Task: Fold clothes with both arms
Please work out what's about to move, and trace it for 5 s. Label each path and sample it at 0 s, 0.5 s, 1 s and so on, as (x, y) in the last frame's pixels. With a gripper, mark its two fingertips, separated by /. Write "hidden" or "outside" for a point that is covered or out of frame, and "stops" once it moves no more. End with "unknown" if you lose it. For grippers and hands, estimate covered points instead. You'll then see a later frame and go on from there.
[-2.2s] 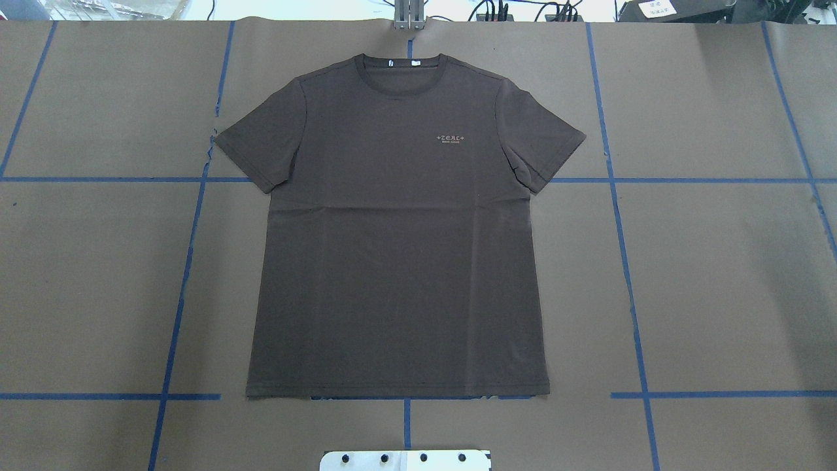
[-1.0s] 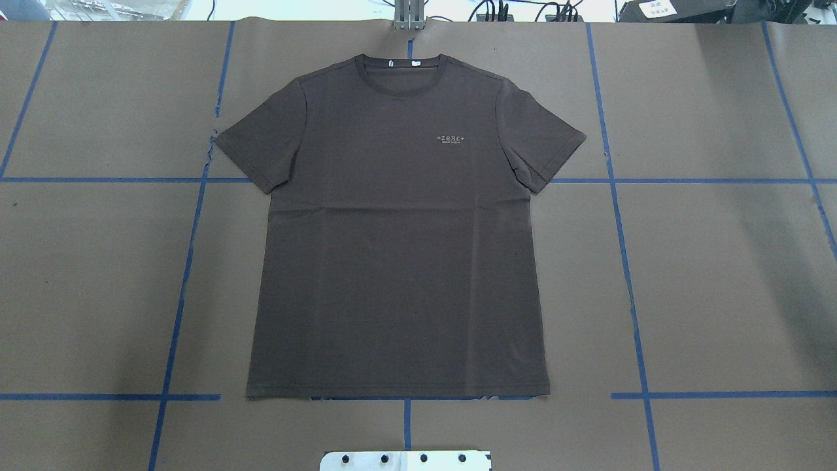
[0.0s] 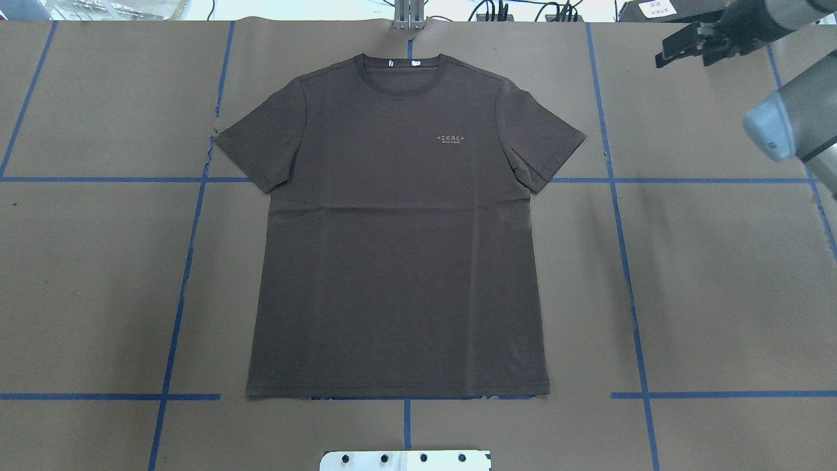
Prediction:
robot's right gripper: (656, 62)/(700, 59) (563, 84)/(604, 87) (552, 112)/(591, 114) (555, 125)/(590, 126) (558, 131)/(592, 132) (561, 134)/(591, 135) (567, 134)/(580, 134) (561, 125)/(562, 125) (530, 112)/(531, 112) (480, 121)/(482, 121) (460, 116)/(485, 119)

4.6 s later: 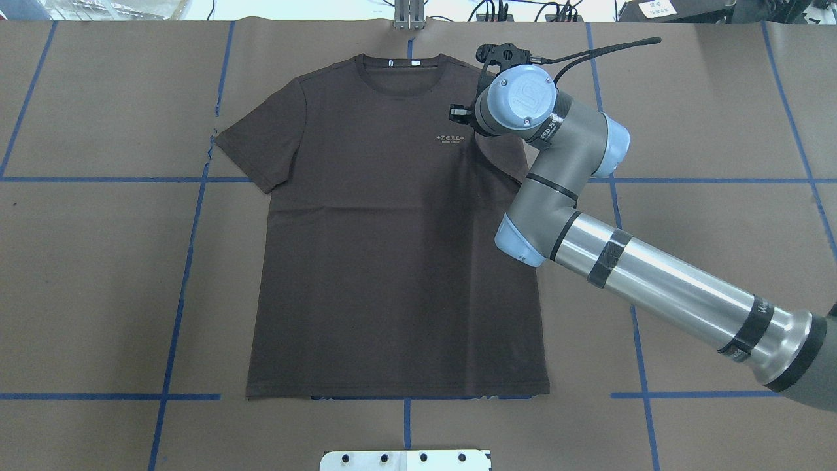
robot's left gripper: outside outside outside (99, 87)/(137, 94) (179, 95)/(199, 95) (206, 120)/(226, 121) (212, 133)/(232, 134) (216, 139)/(235, 140) (225, 141)/(230, 141) (247, 131)/(248, 131) (291, 119)/(292, 119)
robot's right gripper: (476, 122)/(481, 122) (459, 112)/(488, 116) (517, 76)/(564, 76) (657, 63)/(701, 54) (715, 68)/(757, 58) stops

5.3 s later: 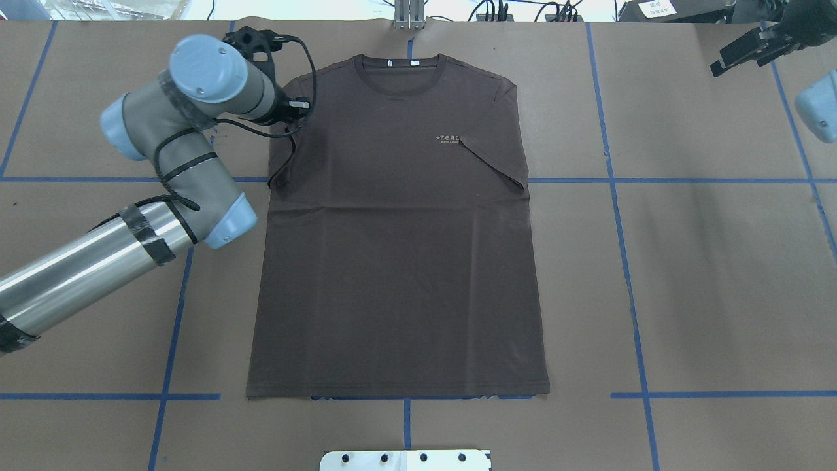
robot's left gripper: (303, 125)/(304, 125) (300, 126)/(316, 126) (291, 138)/(337, 140) (288, 198)/(334, 201) (264, 287)/(312, 287) (240, 361)/(287, 357) (239, 375)/(269, 372) (238, 380)/(268, 376) (245, 384)/(267, 381) (259, 390)/(264, 389) (265, 390)/(266, 389)
robot's right gripper: (715, 69)/(757, 59) (713, 67)/(756, 57) (663, 88)/(708, 86) (594, 181)/(643, 186) (551, 275)/(601, 286) (533, 319)/(583, 332) (533, 322)/(583, 334) stops

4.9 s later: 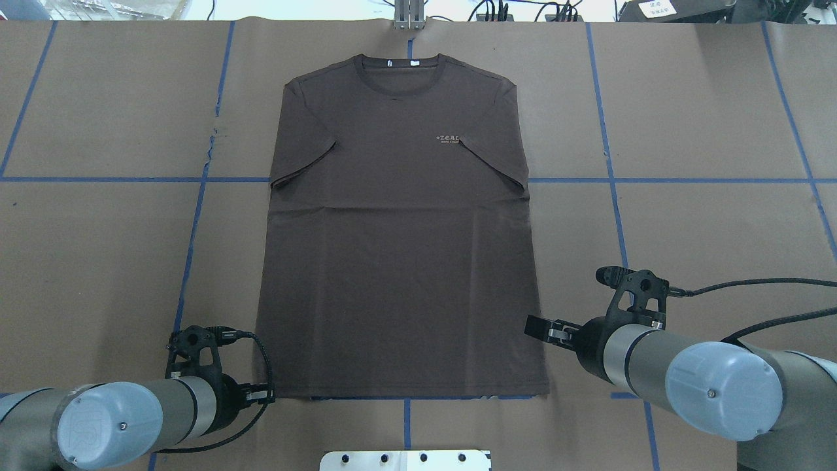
dark grey T-shirt: (399, 229) (399, 229) (399, 229) (399, 229) (399, 229) (399, 229) (399, 230) (401, 236) (395, 259) (391, 266) (390, 250)
robot's left gripper: (264, 390)/(264, 390) (269, 388)/(270, 388) (272, 379)/(273, 379) (275, 374)/(276, 374) (274, 368)/(275, 367) (273, 366)/(274, 366) (272, 366)/(272, 365) (227, 390)/(229, 390) (209, 399)/(210, 399) (243, 257)/(244, 257) (245, 177)/(246, 177)
robot's right gripper: (533, 323)/(582, 335) (538, 341)/(569, 351) (538, 368)/(570, 377) (539, 377)/(567, 385) (539, 390)/(563, 397) (546, 395)/(546, 395) (544, 387)/(544, 387) (562, 417)/(562, 417) (566, 403)/(566, 403) (549, 283)/(549, 283) (529, 195)/(529, 195)

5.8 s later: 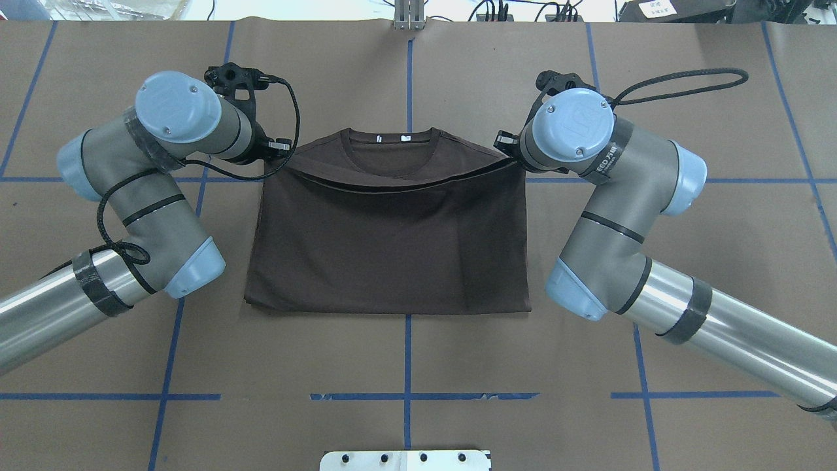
robot's left gripper: (271, 156)/(272, 156) (267, 157)/(268, 157) (264, 156)/(265, 156) (257, 148)/(261, 149) (233, 138)/(276, 150) (208, 173)/(253, 181) (228, 242)/(255, 241) (242, 266)/(266, 264) (242, 277)/(267, 276) (243, 284)/(267, 283) (255, 283)/(256, 283)
robot's right gripper: (525, 158)/(525, 158) (524, 155)/(524, 155) (528, 155)/(528, 155) (526, 156)/(527, 156) (517, 138)/(548, 145) (520, 126)/(567, 135) stops

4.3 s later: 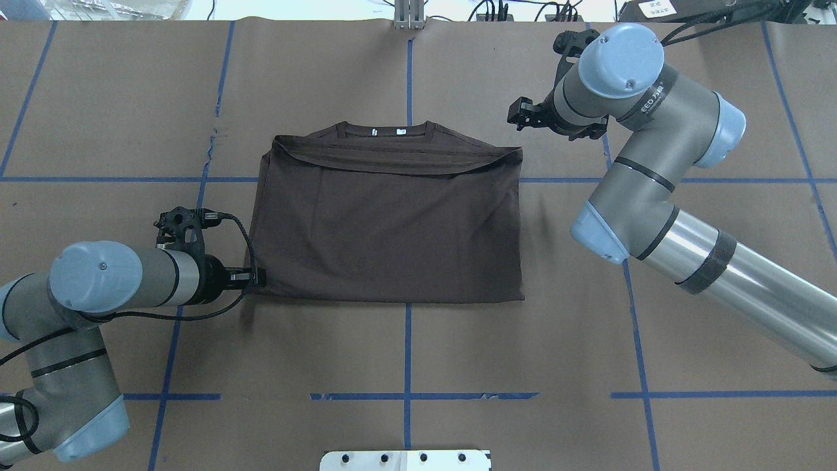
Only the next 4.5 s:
dark grey T-shirt: (385, 216) (385, 216) (382, 214) (366, 200) (341, 175) (327, 162) (315, 156) stops
robot's left gripper: (241, 281)/(266, 279) (252, 284)/(260, 284) (249, 277)/(250, 277) (213, 195)/(214, 195) (221, 108)/(222, 109) (213, 84)/(214, 84) (186, 81)/(199, 85) (161, 71)/(203, 86) stops
robot's right gripper: (522, 126)/(569, 135) (522, 126)/(570, 135) (522, 126)/(570, 135) (522, 126)/(570, 135) (519, 125)/(567, 134) (514, 127)/(561, 136) (497, 138)/(544, 147) (444, 133)/(489, 147) (414, 150)/(448, 161) (408, 173)/(435, 181)

